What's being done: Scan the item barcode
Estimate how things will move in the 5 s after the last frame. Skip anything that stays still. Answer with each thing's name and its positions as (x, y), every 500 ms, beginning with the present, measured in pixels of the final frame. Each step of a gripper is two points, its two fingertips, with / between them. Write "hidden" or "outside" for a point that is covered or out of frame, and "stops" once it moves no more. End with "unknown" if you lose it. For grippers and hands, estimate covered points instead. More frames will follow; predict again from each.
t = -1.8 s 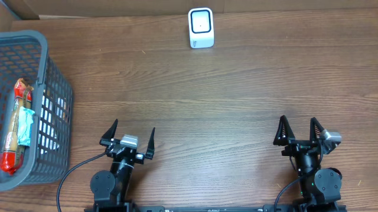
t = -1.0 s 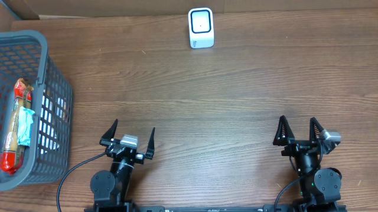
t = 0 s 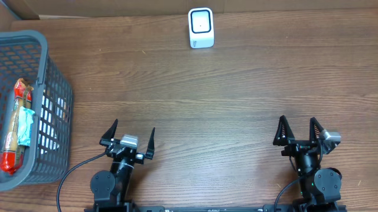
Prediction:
robot's left gripper: (118, 122)/(150, 129) (118, 122)/(150, 129) (118, 122)/(150, 129) (118, 122)/(150, 129) (116, 121)/(148, 127) (112, 120)/(146, 125) (109, 108)/(143, 113) (103, 84)/(139, 90) (81, 61)/(124, 64) outside/(41, 56) outside

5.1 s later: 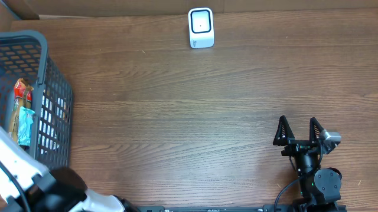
spaghetti pack with orange ends: (17, 127) (17, 127) (17, 127) (17, 127) (19, 120) (14, 109) (20, 95) (102, 77) (140, 96) (166, 109) (172, 112)
robot's left gripper: outside (2, 100)/(25, 84) (8, 105)/(33, 92) (10, 115)/(31, 104) (18, 108)/(18, 108) outside outside (98, 54)/(98, 54) (139, 86)/(139, 86) (169, 93)/(169, 93) (164, 89)/(191, 88)

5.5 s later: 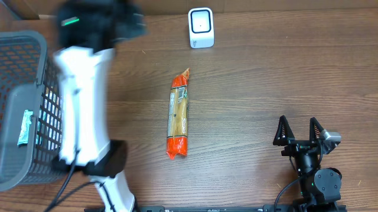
teal packet: (29, 128) (29, 128) (29, 128) (29, 128) (30, 127) (31, 127) (14, 111) (62, 84) (155, 85) (212, 108) (214, 115)
robot's left gripper: (93, 37)/(129, 23) outside outside outside/(17, 107) (15, 129)/(40, 118) (34, 116)/(35, 116) (12, 109)/(13, 108) (30, 68)/(31, 67) (170, 70)/(172, 70) (213, 102)/(214, 102) (197, 102)/(225, 100)

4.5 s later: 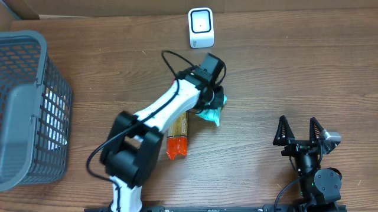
teal packet: (212, 108) (214, 115) (216, 120) stops
white tube with gold cap: (53, 119) (53, 119) (53, 119) (53, 119) (53, 119) (53, 119) (53, 119) (50, 118) (46, 118) (10, 96) (83, 49)
robot's left gripper: (213, 102)/(214, 102) (197, 102)/(225, 100) (138, 33)/(176, 36) outside/(15, 53) outside/(6, 84) (27, 128)/(46, 108) (31, 133)/(52, 117) (41, 131)/(58, 120) (47, 124)/(48, 123) (7, 93)/(7, 93) (75, 46)/(75, 46)

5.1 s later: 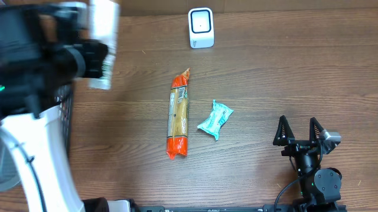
white tube with gold cap: (103, 38) (141, 83) (164, 110) (163, 111) stops
small orange packet: hidden hidden (61, 108) (61, 108) (61, 108) (61, 108) (60, 110) (57, 118) (55, 117) (23, 91) (41, 46)
robot's left gripper: (103, 50)/(104, 50) (157, 97)/(157, 97) (156, 117)/(165, 116) (146, 96)/(173, 97) outside/(36, 26) outside/(15, 94) (41, 107)/(59, 95) (56, 108)/(61, 106) (56, 109)/(57, 109) (15, 79)/(16, 79) (14, 25)/(14, 25)

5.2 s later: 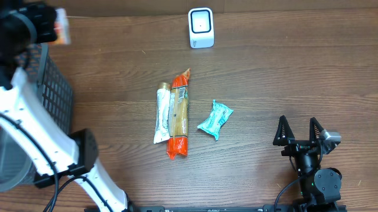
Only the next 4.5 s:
small orange packet: (58, 27) (166, 53) (210, 88) (211, 100) (205, 106) (201, 110) stops
robot's left gripper: (57, 11)/(57, 11) (181, 41)/(181, 41) (221, 78)/(221, 78) (208, 100)/(208, 100) (191, 103)/(217, 106) (175, 63)/(206, 65) (100, 64)/(135, 60) (88, 64)/(124, 63) stops

